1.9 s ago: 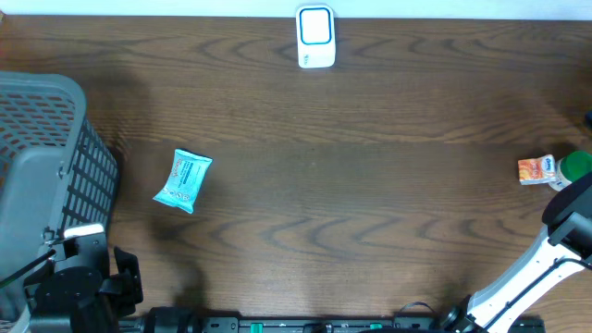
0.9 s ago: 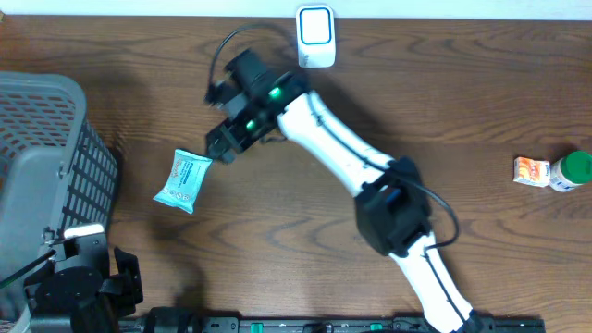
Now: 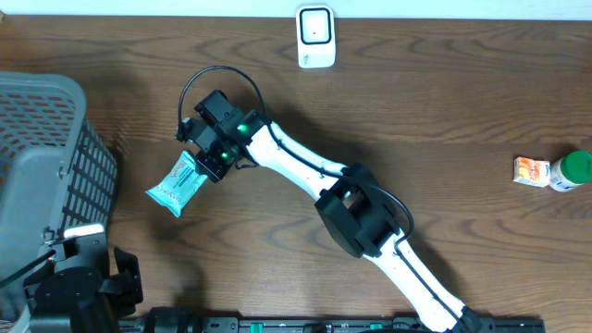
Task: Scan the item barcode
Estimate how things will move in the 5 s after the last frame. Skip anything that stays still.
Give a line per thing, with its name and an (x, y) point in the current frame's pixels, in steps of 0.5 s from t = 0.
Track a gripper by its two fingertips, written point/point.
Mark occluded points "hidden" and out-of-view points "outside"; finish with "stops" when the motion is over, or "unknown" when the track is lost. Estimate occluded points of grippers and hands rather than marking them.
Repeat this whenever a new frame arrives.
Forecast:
teal wipes packet: (179, 183) (187, 181) (196, 178) (210, 179) (240, 197) (246, 201) (246, 201) (269, 189) (297, 174) (325, 159) (329, 160)
robot's right gripper: (193, 169)/(193, 169) (309, 148)/(309, 148) (241, 98)/(241, 98) (161, 140)/(161, 140) (232, 179)/(232, 179) (233, 151)/(233, 151) (183, 234)/(185, 233) (219, 222)/(219, 222) (301, 166)/(308, 163) (314, 132)/(354, 117) (329, 143)/(355, 130)

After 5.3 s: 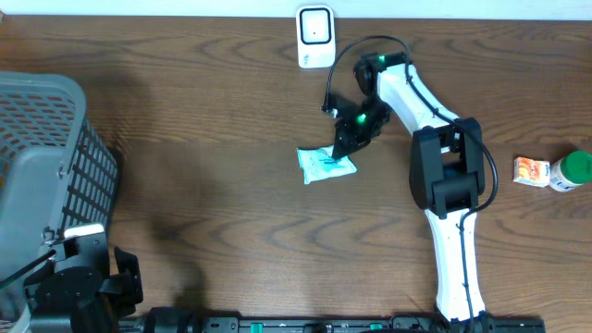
teal wipes packet: (327, 163) (372, 144) (350, 154) (326, 167) (325, 169) (323, 173) hidden (338, 157) (344, 158) (349, 159) (334, 179)
robot's right gripper: (335, 156)/(335, 156) (378, 132)/(378, 132) (375, 117)/(375, 117) (270, 196)/(294, 171) (305, 169)/(305, 169) (330, 183)/(330, 183) (300, 191)/(301, 191) (298, 136)/(313, 132) (327, 130)/(366, 123) (359, 151)/(390, 150) (341, 161)/(341, 161)

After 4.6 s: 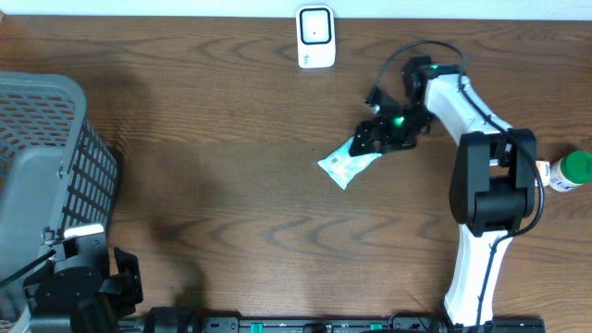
teal wipes packet: (351, 159) (330, 184) (326, 172) (327, 168) (323, 166) (309, 155) (311, 156) (310, 156) (306, 163) (306, 191) (348, 173)
robot's right gripper: (349, 152)/(379, 150) (339, 168)/(339, 168) (346, 141)/(349, 141) (338, 157)/(368, 175) (315, 144)/(337, 173) (324, 154)/(324, 154) (335, 136)/(368, 145) (309, 144)/(334, 140) (293, 150)/(313, 141) (304, 175)/(304, 175) (360, 146)/(360, 146)

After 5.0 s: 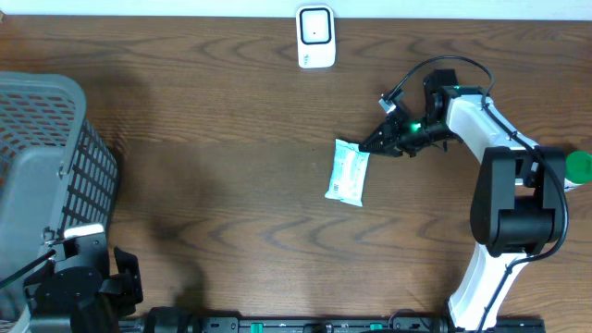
teal wipes packet: (348, 173) (348, 178) (348, 178) (345, 177) (356, 188) (364, 195) (364, 195) (363, 191) (362, 175) (361, 158) (344, 43)
robot's right gripper: (360, 146)/(360, 146) (361, 148)/(392, 160) (353, 162)/(388, 184) (341, 149)/(372, 175) (356, 176)/(356, 176) (361, 141)/(393, 163) (352, 187)/(389, 185) (359, 182)/(359, 182) (365, 149)/(365, 149) (371, 151)/(371, 151) (354, 31)/(354, 31)

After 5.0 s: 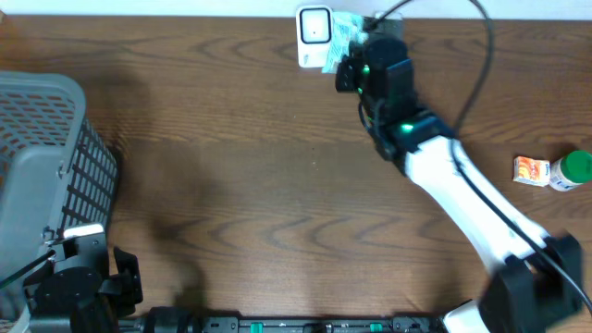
teal wipes packet: (344, 43) (343, 16) (316, 13) (287, 15) hidden (276, 93) (276, 93) (276, 93) (272, 94) (350, 72) (466, 83)
robot's right gripper: (354, 31)/(354, 31) outside (314, 1)/(314, 1) (288, 15)/(288, 15) (287, 35)/(287, 35) (366, 52)/(374, 41) (270, 98)/(297, 64) (258, 92)/(286, 65) (263, 96)/(277, 84) (362, 66)/(372, 62) (540, 98)/(551, 100)

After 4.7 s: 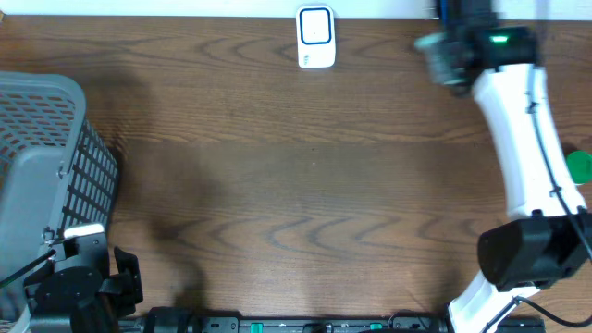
teal wipes packet: (442, 58) (479, 95) (515, 132) (520, 137) stops
robot's left gripper: (56, 256)/(116, 247) (56, 256)/(116, 247) (56, 256)/(116, 247) (56, 256)/(116, 247) (55, 256)/(115, 247) (55, 256)/(115, 247) (55, 256)/(115, 247) (55, 256)/(115, 247) (55, 256)/(115, 247) (56, 256)/(116, 247) (60, 283)/(119, 274)
robot's right gripper: (462, 55)/(474, 52) (535, 124)/(548, 128) (520, 39)/(570, 57) outside outside outside (497, 212)/(585, 208) (441, 178)/(500, 174) (429, 189)/(481, 185) stops

